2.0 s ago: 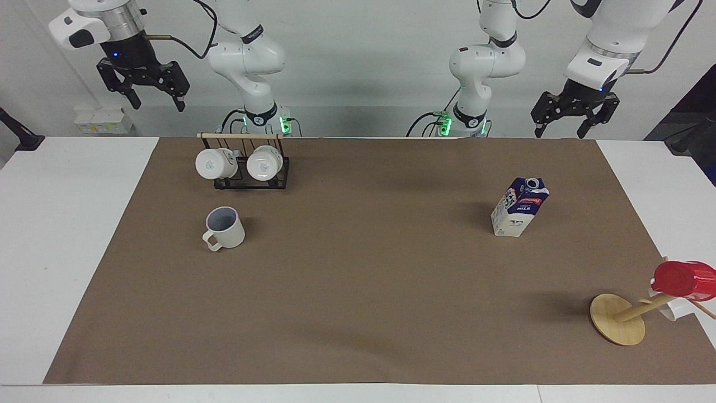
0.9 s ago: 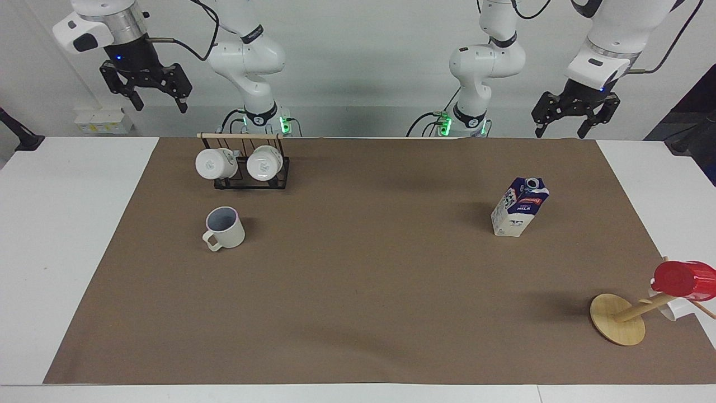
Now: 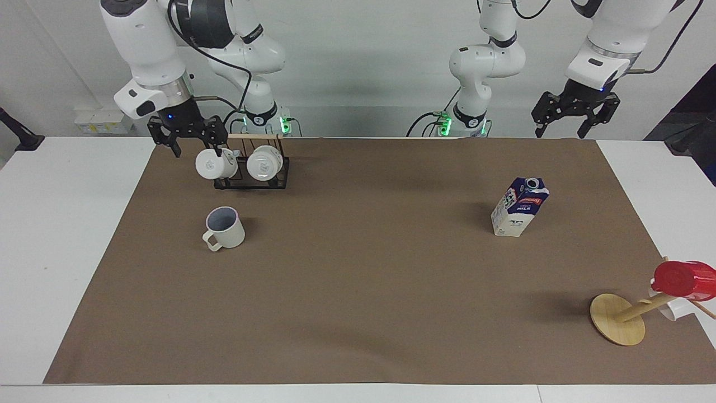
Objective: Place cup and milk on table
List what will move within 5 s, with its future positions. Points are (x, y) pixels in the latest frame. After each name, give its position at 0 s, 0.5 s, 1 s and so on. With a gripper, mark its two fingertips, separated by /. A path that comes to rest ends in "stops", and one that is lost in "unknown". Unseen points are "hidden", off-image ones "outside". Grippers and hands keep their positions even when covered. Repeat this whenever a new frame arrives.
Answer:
white mug with dark interior: (225, 228) (225, 228) (225, 228) (225, 228) (224, 229) (224, 231) (249, 223) (294, 214) (326, 213) (339, 218) (343, 222)
robot's left gripper: (541, 135)/(580, 135) (538, 137)/(577, 137) (536, 159)/(572, 158) (527, 176)/(561, 175) (522, 184)/(556, 183) (520, 188)/(553, 188) (517, 193)/(550, 193) (519, 196)/(541, 196) (522, 197)/(539, 197) (528, 193)/(545, 194) (529, 190)/(546, 190)
robot's right gripper: (179, 154)/(217, 154) (203, 194)/(238, 193) (218, 214)/(251, 212) (222, 225)/(254, 224) (232, 228)/(246, 227) (233, 230)/(234, 230) (255, 221)/(256, 221) (311, 212)/(312, 213) (342, 213)/(344, 213) (354, 219)/(355, 220) (358, 223)/(359, 223)

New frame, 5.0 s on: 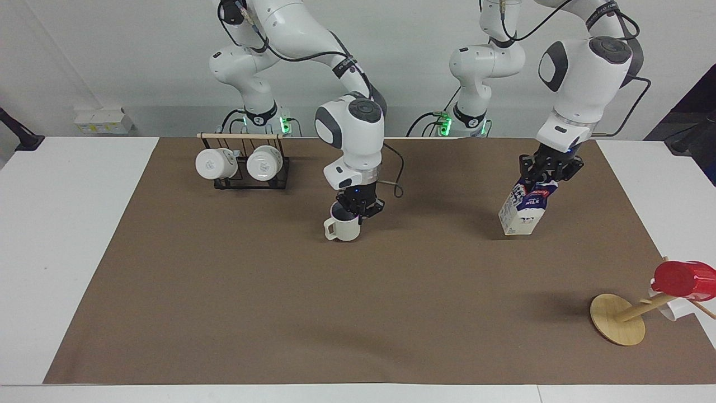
blue and white milk carton: (526, 205) (519, 202) (510, 201) (479, 198) (435, 197) (409, 205) (404, 209) stops
robot's left gripper: (529, 190)/(545, 190) (521, 186)/(537, 186) (512, 186)/(528, 186) (476, 180)/(492, 180) (426, 180)/(441, 180) (401, 194)/(416, 193) (399, 197)/(414, 196) (397, 198)/(412, 197) (395, 193)/(428, 191) (454, 170)/(491, 168) (505, 149)/(545, 149)
robot's right gripper: (358, 223)/(359, 223) (357, 225)/(362, 227) (338, 218)/(368, 225) (281, 179)/(317, 182) (217, 155)/(255, 158) (184, 143)/(223, 146) (146, 128)/(184, 130) (153, 118)/(193, 119) (154, 120)/(195, 121) stops

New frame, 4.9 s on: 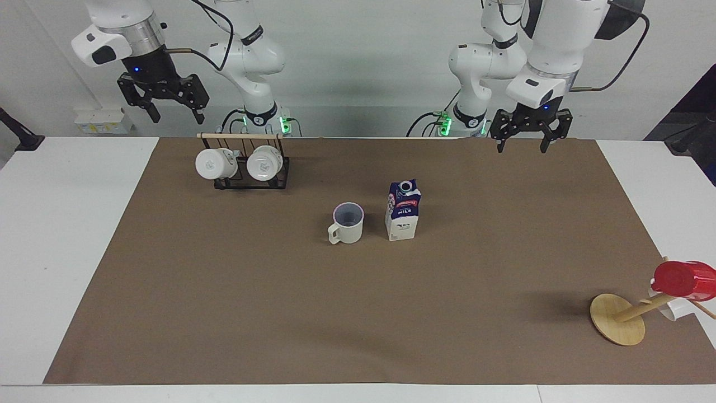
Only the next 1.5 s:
robot's left gripper: (501, 151)/(541, 151) (526, 141)/(566, 142) (524, 134)/(564, 135) (525, 132)/(565, 134)

